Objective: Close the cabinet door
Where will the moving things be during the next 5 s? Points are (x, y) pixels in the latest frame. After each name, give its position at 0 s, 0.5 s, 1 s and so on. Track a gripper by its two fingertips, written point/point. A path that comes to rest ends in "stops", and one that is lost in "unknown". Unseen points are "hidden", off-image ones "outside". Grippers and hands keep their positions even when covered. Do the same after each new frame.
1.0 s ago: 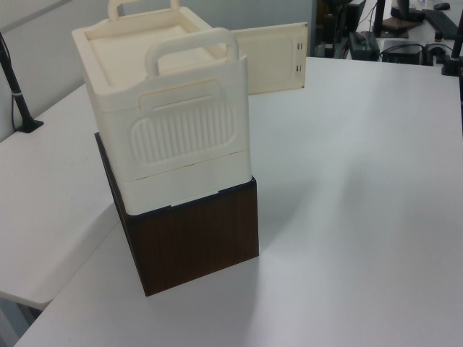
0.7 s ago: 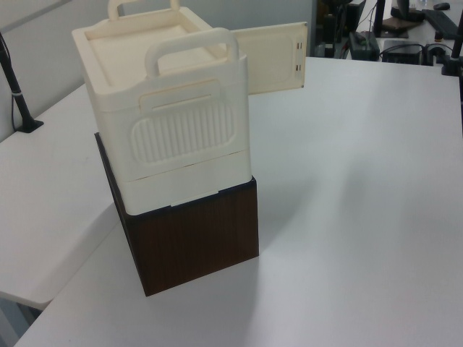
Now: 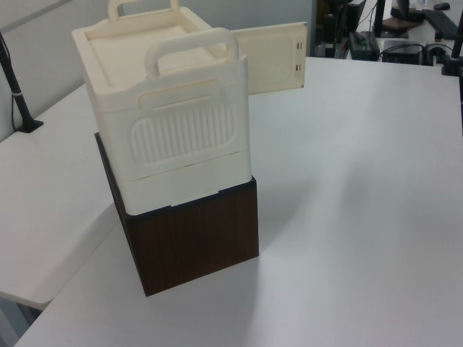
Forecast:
cream plastic cabinet door: (261, 61) (261, 61) (261, 61) (261, 62) (263, 65) (252, 85) (239, 89) (231, 90) hidden hidden hidden
gripper: (337, 42)/(330, 55) (335, 51)/(332, 55) (323, 45)/(323, 45) (295, 36)/(295, 36) (279, 36)/(279, 36) (273, 38)/(273, 38) (268, 49)/(268, 49) (234, 79)/(234, 79) (222, 80)/(222, 80) (234, 82)/(234, 82) (293, 70)/(293, 70)

